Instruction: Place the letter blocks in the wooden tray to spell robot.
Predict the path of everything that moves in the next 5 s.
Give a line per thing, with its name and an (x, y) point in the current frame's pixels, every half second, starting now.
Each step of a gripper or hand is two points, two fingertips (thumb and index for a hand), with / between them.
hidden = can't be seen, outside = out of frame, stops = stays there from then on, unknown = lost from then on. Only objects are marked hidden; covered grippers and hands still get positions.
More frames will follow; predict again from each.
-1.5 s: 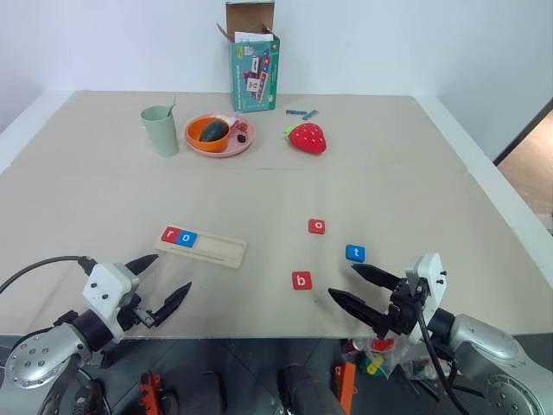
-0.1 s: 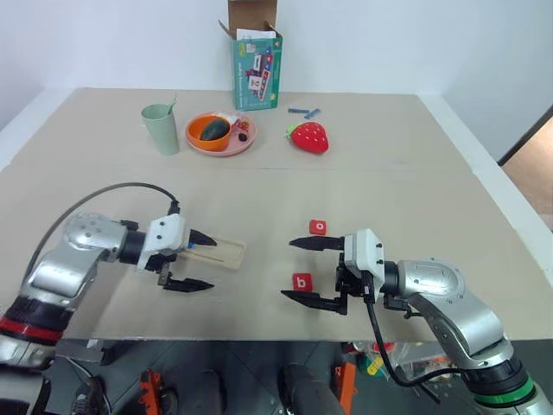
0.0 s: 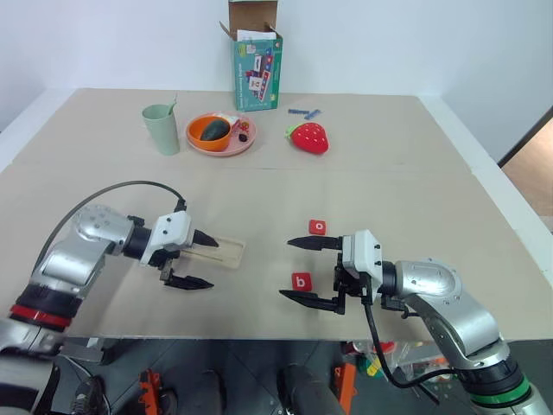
wooden tray: (200, 246) (205, 243) (210, 240) (222, 239) (241, 239) (250, 239) (251, 240) (245, 240) stops
red letter b block: (302, 282) (304, 280) (306, 279) (308, 278) (308, 278) (308, 278) (308, 278) (303, 280) (307, 277) (305, 276) (283, 262)
left gripper: (219, 246)/(214, 285) (225, 244)/(222, 274) (231, 242)/(230, 262) (245, 241)/(245, 252) (265, 242)/(264, 254) (273, 244)/(273, 254) (278, 238)/(278, 263) (248, 216)/(256, 252) (228, 244)/(246, 281) (227, 250)/(248, 285) (212, 244)/(238, 273)
right gripper: (287, 242)/(278, 290) (288, 244)/(278, 291) (288, 246)/(278, 292) (289, 247)/(277, 292) (286, 249)/(276, 294) (308, 227)/(289, 262) (312, 230)/(294, 265) (312, 238)/(301, 276) (309, 258)/(304, 288) (307, 266)/(303, 286) (287, 253)/(282, 270)

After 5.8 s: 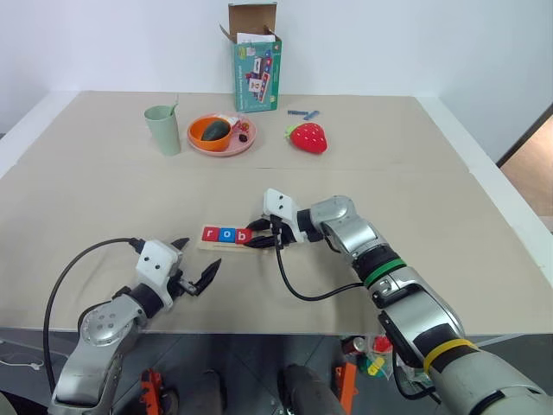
red letter o block: hidden hidden hidden (315, 225) (314, 224) (314, 224) (291, 226) (267, 231) (262, 236) (256, 236) (256, 237)
left gripper: (190, 239)/(221, 258) (191, 240)/(223, 260) (207, 246)/(234, 274) (225, 252)/(246, 290) (231, 254)/(251, 292) (231, 254)/(251, 292) (220, 247)/(244, 281) (210, 242)/(237, 270) (208, 245)/(237, 273) (208, 247)/(236, 275) (210, 249)/(237, 279)
right gripper: (246, 227)/(243, 245) (245, 225)/(242, 245) (277, 202)/(265, 224) (316, 192)/(293, 214) (321, 206)/(301, 229) (314, 212)/(303, 230) (286, 217)/(280, 233) (261, 222)/(257, 239) (256, 227)/(253, 243) (250, 228)/(247, 243) (256, 210)/(248, 233)
human hand: outside outside outside outside (3, 278)/(17, 264) (12, 266)/(26, 253) outside outside outside outside outside

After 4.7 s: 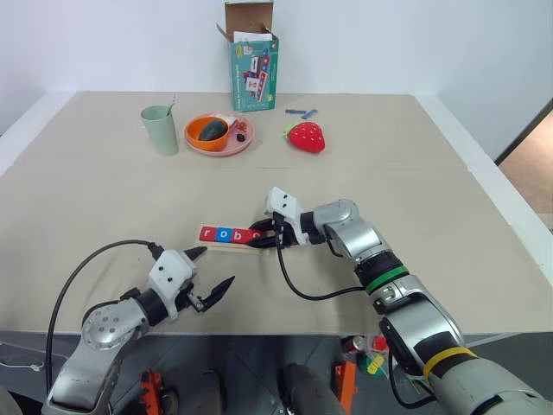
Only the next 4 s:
blue letter t block: hidden (356, 252) (354, 251) (336, 245) (296, 232) (275, 231) (272, 234) (270, 236) (276, 243)
left gripper: (207, 247)/(235, 276) (213, 251)/(239, 281) (237, 256)/(256, 295) (244, 257)/(262, 297) (235, 254)/(256, 291) (228, 250)/(251, 284) (228, 248)/(252, 281) (227, 241)/(254, 269) (198, 230)/(227, 253)
right gripper: (249, 228)/(245, 244) (261, 197)/(250, 227) (321, 221)/(311, 251) (330, 229)/(322, 255) (288, 222)/(283, 241) (266, 223)/(263, 239) (263, 227)/(261, 243) (261, 226)/(257, 245) (286, 196)/(275, 221)

